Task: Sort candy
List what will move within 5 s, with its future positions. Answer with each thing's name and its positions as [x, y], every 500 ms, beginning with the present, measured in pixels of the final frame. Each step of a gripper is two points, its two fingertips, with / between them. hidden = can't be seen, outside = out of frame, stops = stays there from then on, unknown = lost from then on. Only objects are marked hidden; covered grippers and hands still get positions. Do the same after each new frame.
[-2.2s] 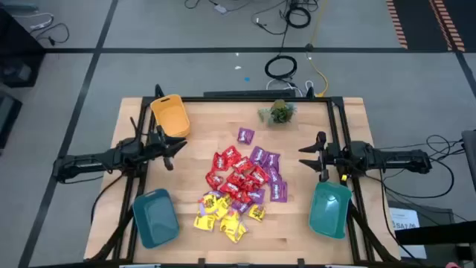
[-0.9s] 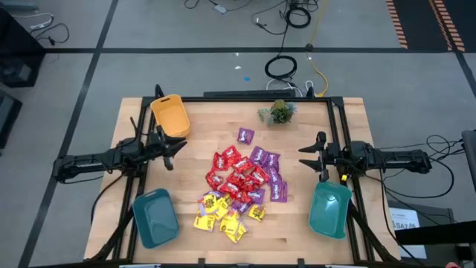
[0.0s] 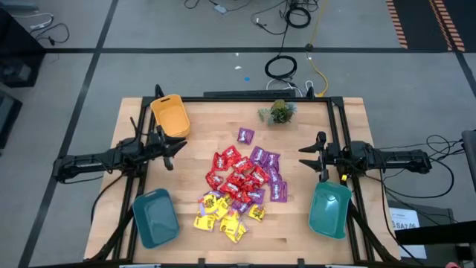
robot's left gripper: [187, 139]/[188, 143] [187, 139]/[188, 143] [187, 139]/[188, 143] [187, 139]/[188, 143] [187, 139]/[188, 143] [187, 139]/[188, 143] [186, 139]/[188, 142] [186, 138]/[187, 142] [186, 137]/[187, 140] [182, 130]/[186, 136] [179, 126]/[183, 131]

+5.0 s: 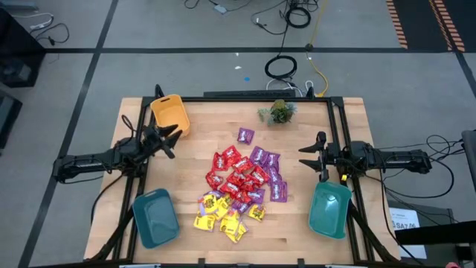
orange plastic bin: [170, 118] [170, 118] [170, 118] [170, 118] [170, 118] [172, 119] [175, 123] [188, 124] [199, 128] [201, 138] [201, 144]
robot's left gripper: [178, 125]/[183, 130] [166, 109]/[174, 113] [176, 104]/[182, 110] [169, 98]/[174, 104] [165, 93]/[170, 99] [164, 102]/[167, 107] [158, 115]/[158, 115] [168, 118]/[168, 118] [177, 130]/[177, 130] [179, 146]/[179, 146] [183, 161]/[184, 161]

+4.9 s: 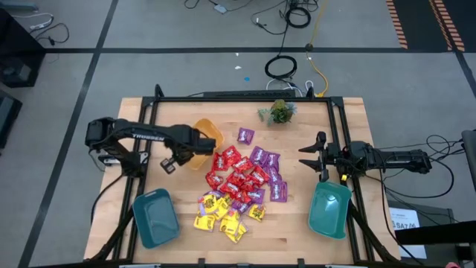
orange plastic bin: [201, 144] [204, 142] [204, 138] [204, 136] [203, 136] [203, 136] [203, 136] [200, 134] [196, 130] [193, 127] [194, 126]
robot's left gripper: [182, 160]/[183, 160] [186, 156]/[187, 155] [184, 150]/[189, 147] [177, 137]/[182, 137] [184, 122]/[189, 124] [190, 117]/[194, 120] [191, 123]/[195, 126] [190, 131]/[191, 132] [178, 131]/[178, 131] stops

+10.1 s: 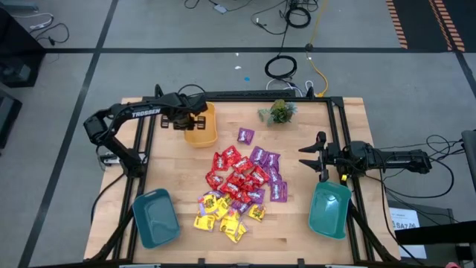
robot's left gripper: [184, 128]/[187, 128] [182, 126]/[189, 127] [180, 115]/[187, 116] [196, 128]/[203, 132] [206, 141]/[212, 146] [213, 159]/[218, 166] [226, 164]/[228, 171] [213, 150]/[215, 158] [204, 153]/[204, 160] [194, 155]/[195, 162] [194, 158]/[195, 165]
robot's right gripper: [299, 159]/[299, 150] [299, 159]/[299, 150] [299, 159]/[299, 150] [299, 159]/[299, 150] [299, 159]/[299, 150] [301, 157]/[299, 149] [299, 145]/[302, 139] [304, 144]/[311, 142] [310, 158]/[317, 157] [307, 176]/[316, 176] [310, 204]/[319, 205]

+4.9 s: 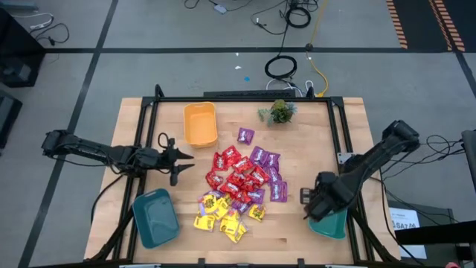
green plastic bin: [329, 210] [330, 210] [334, 213] [297, 168] [248, 127] [240, 119] [240, 117] [240, 118] stops
purple candy packet: [245, 136] [245, 136] [245, 136] [245, 136] [245, 136] [245, 138] [241, 141] [241, 146] [242, 151] [243, 156] [243, 157]
robot's right gripper: [315, 201]/[325, 202] [312, 205]/[320, 205] [314, 203]/[314, 203] [283, 159]/[283, 159] [228, 113]/[228, 113] [225, 105]/[225, 105] [223, 113]/[223, 113] [226, 103]/[226, 103] [225, 125]/[225, 125] [225, 117]/[225, 117] [221, 119]/[226, 119]

